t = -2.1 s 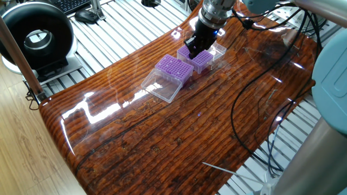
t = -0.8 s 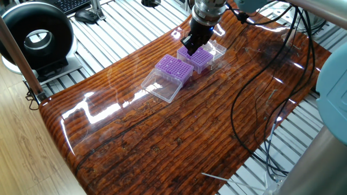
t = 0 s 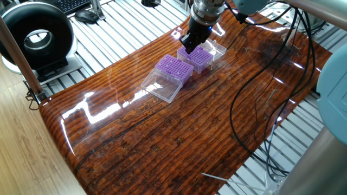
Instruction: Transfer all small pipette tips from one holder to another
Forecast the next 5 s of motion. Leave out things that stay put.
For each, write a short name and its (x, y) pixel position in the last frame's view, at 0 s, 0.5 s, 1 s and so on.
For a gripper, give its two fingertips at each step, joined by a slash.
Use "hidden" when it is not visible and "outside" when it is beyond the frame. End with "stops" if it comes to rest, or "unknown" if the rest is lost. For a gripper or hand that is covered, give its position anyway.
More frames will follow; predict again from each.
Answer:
gripper: (187, 51)/(187, 51) (185, 49)/(186, 49) (188, 49)/(188, 48) (196, 45)/(196, 45) (197, 39)/(197, 39) (195, 37)/(195, 37) (194, 34)/(195, 34) (193, 34)/(193, 34) stops

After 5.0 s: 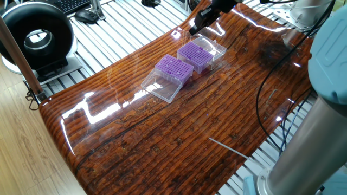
gripper: (191, 34)/(191, 34) (190, 35)/(190, 34) (191, 36)/(191, 36) (190, 39)/(190, 39) (192, 42)/(192, 42) (194, 46)/(194, 46) (197, 51)/(197, 51) (199, 54)/(199, 54) (197, 54)/(198, 54) stops

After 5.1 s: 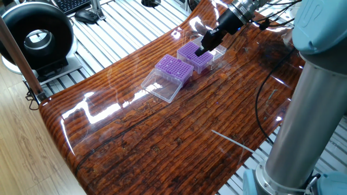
gripper: (196, 56)/(196, 56) (196, 58)/(196, 58) (198, 60)/(198, 60) (202, 63)/(202, 63) (204, 64)/(204, 64) (205, 64)/(205, 64) (206, 64)/(206, 64) (208, 65)/(208, 65) (209, 64)/(209, 64) (210, 63)/(210, 63) (210, 61)/(210, 61)

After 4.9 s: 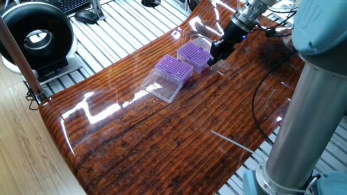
gripper: (208, 65)/(208, 65) (209, 64)/(209, 64) (210, 64)/(210, 64) (210, 62)/(210, 63) (209, 58)/(209, 58) (204, 54)/(205, 54) (198, 52)/(198, 52) stops

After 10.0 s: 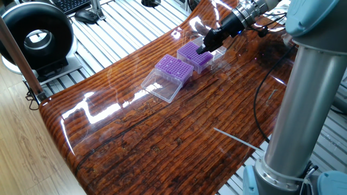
gripper: (196, 53)/(196, 53) (195, 54)/(195, 54) (196, 55)/(196, 55) (197, 56)/(197, 56) (198, 56)/(198, 56) (196, 56)/(196, 56) (197, 57)/(197, 57) (199, 58)/(199, 58) (201, 60)/(201, 61) (204, 61)/(204, 61) (199, 61)/(202, 61)

